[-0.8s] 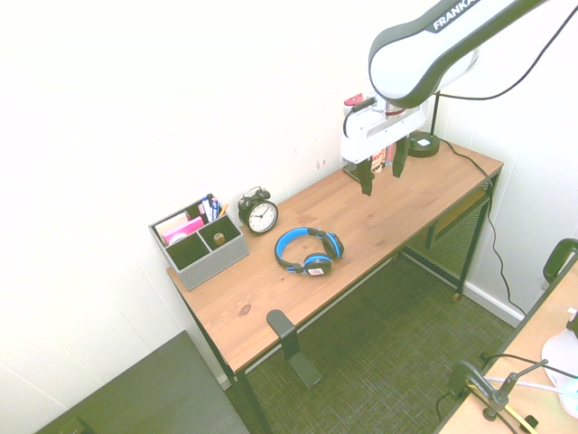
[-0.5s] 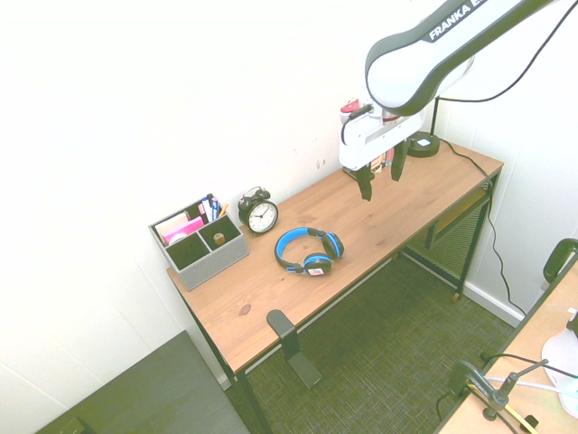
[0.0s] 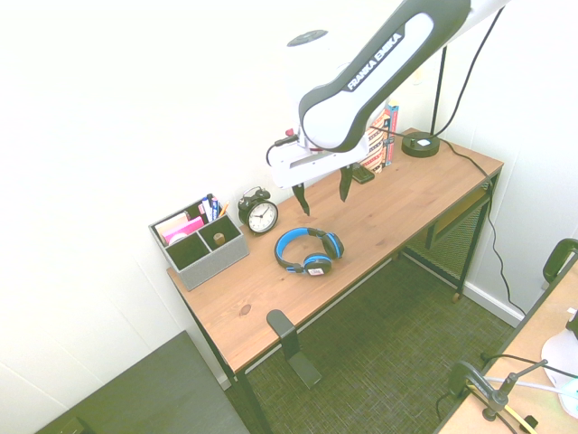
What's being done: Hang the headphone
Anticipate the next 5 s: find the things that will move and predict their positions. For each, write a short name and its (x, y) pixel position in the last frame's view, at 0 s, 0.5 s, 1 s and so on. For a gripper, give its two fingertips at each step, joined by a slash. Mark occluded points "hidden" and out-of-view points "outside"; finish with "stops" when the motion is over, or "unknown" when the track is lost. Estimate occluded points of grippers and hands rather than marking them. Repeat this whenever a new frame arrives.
blue and black headphones: (309, 251) (309, 251) (309, 251) (309, 251) (308, 241) (308, 232) (303, 240) (290, 298) (294, 340) (323, 361) (327, 375)
robot gripper: (308, 215)/(344, 202) (273, 235)/(309, 225) (270, 245)/(300, 237) (269, 253)/(294, 247) (270, 243)/(287, 239) (271, 233)/(280, 230) (267, 243)/(271, 240) (250, 305)/(255, 302) (252, 351)/(257, 346) (282, 371)/(287, 367) (291, 380)/(295, 375)

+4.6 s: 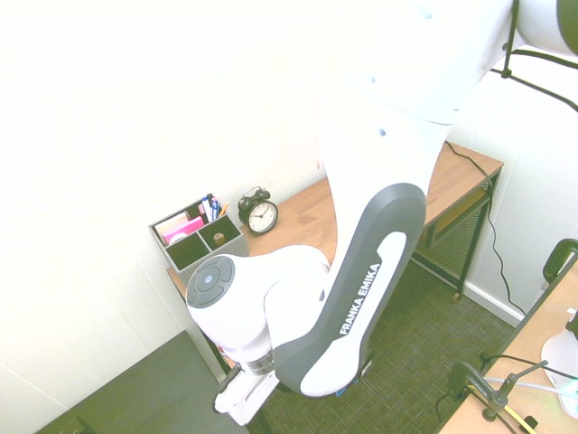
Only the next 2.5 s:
blue and black headphones: (329, 365) (327, 377) (325, 389) hidden (312, 388) (310, 389)
robot gripper: (288, 375)/(293, 371) (291, 381)/(296, 377) (295, 387)/(299, 382) (293, 399)/(307, 380) (276, 393)/(302, 359) (306, 286)/(330, 256)

